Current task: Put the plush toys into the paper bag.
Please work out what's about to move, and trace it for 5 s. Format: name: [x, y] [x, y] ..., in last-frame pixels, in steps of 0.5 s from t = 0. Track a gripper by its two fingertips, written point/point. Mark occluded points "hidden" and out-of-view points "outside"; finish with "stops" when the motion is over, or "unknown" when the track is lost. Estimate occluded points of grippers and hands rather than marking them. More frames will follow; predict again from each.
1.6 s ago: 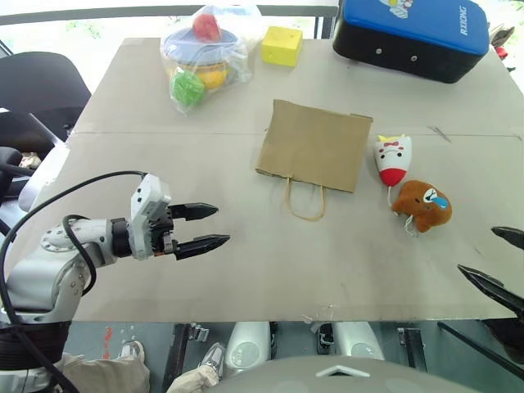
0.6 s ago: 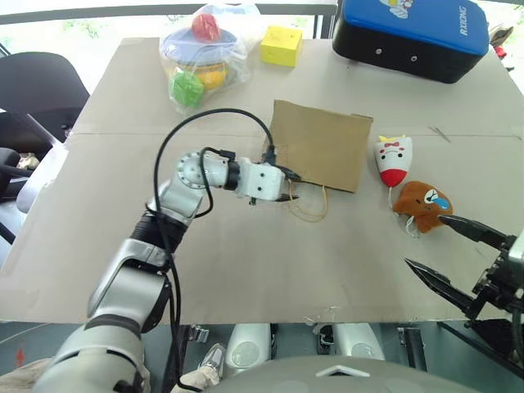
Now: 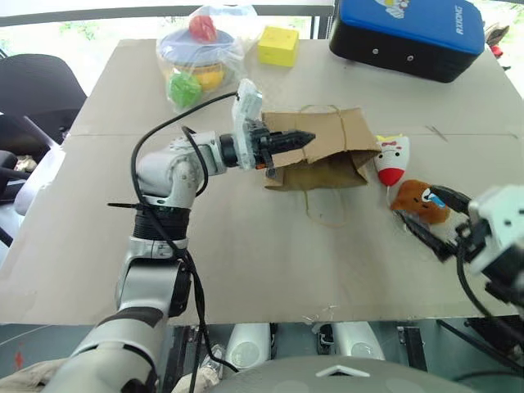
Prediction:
brown paper bag: [319, 150] [293, 153] [266, 156] [246, 159] [256, 156] [266, 154] [285, 164] [292, 165] [286, 167] [268, 170] [260, 180]
brown bear plush toy: [423, 205] [423, 205] [423, 205] [423, 205] [423, 205] [423, 205] [424, 205] [427, 164] [387, 121] [305, 155] hidden
left gripper: [314, 134]/[315, 137] [293, 120]/[294, 123] [271, 105]/[273, 109] [251, 90]/[253, 94] [265, 103]/[266, 107] [278, 116]/[280, 119] [290, 127]/[291, 131] [310, 120]/[312, 123] [307, 113]/[309, 116] [291, 96]/[293, 99] [295, 116]/[296, 120]
right gripper: [429, 188]/[394, 210] [386, 191]/[363, 206] [342, 193]/[331, 202] [310, 196]/[308, 201] [334, 177]/[320, 191] [359, 157]/[333, 181] [435, 185]/[404, 214] [429, 164]/[416, 178] [393, 133]/[388, 139] [305, 163]/[301, 170] [287, 170]/[282, 189]

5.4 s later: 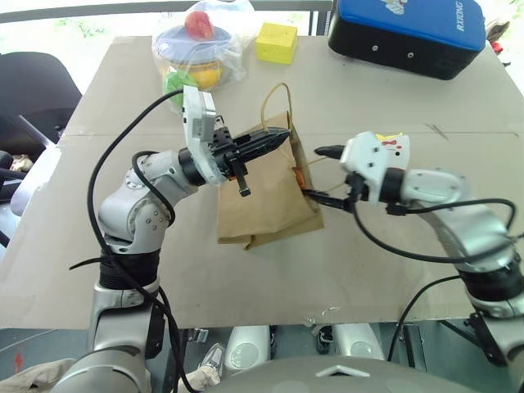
brown paper bag: [269, 184] [267, 185] [266, 186] [261, 185] [254, 181] [254, 180] [257, 179] [255, 176] [260, 171] [300, 165] [325, 163]
brown bear plush toy: [287, 182] [287, 184] [287, 186] [287, 188] hidden hidden hidden hidden hidden hidden [335, 179]
white and red plush toy: [393, 160] [391, 149] [389, 138] [367, 115] hidden hidden [272, 205] [274, 198] [281, 188] [297, 184] [306, 180]
left gripper: [288, 130]/[290, 133] [285, 133]/[286, 137] [281, 136]/[283, 140] [286, 133]/[288, 136] [291, 127]/[292, 130] [285, 138]/[287, 141] [278, 150]/[280, 152] [275, 144]/[276, 147] [272, 127]/[274, 130] [278, 112]/[279, 115] [284, 114]/[286, 119]
right gripper: [314, 151]/[301, 191] [342, 143]/[333, 169] [371, 136]/[365, 146] [337, 135]/[333, 140] [276, 178]/[273, 184] [291, 175]/[282, 198] [330, 167]/[313, 198] [327, 165]/[320, 179] [330, 157]/[327, 160] [341, 145]/[338, 150] [347, 140]/[345, 145]

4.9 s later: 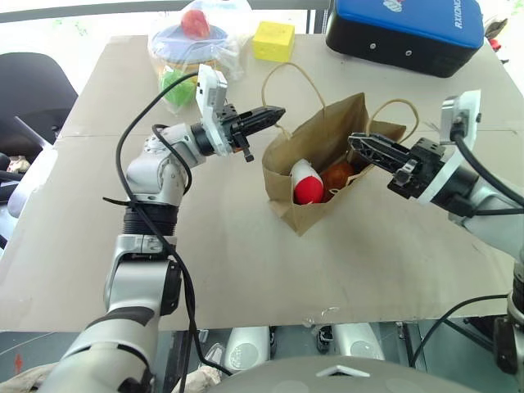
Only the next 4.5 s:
brown paper bag: [324, 163] [327, 161] [329, 159] [331, 154] [338, 144] [341, 139] [332, 112] [324, 132] [310, 146] [306, 148]
brown bear plush toy: [335, 180] [335, 177] [334, 173] [332, 169] hidden hidden hidden [327, 151] hidden hidden
white and red plush toy: [306, 181] [307, 178] [307, 175] [310, 167] [314, 153] [319, 145] [309, 113] [302, 135] [291, 146] [287, 148]
left gripper: [284, 108]/[286, 111] [283, 135]/[288, 151] [283, 163]/[290, 190] [285, 176]/[296, 210] [288, 154]/[308, 183] [293, 153]/[303, 164] [281, 132]/[286, 135] [272, 151]/[276, 154] [256, 151]/[259, 162] [218, 188]/[230, 209]
right gripper: [350, 134]/[348, 140] [336, 160]/[333, 166] [321, 187]/[319, 192] [307, 200]/[304, 206] [297, 194]/[296, 199] [306, 197]/[304, 203] [322, 198]/[320, 203] [329, 203]/[327, 208] [346, 195]/[334, 210] [412, 193]/[384, 227]

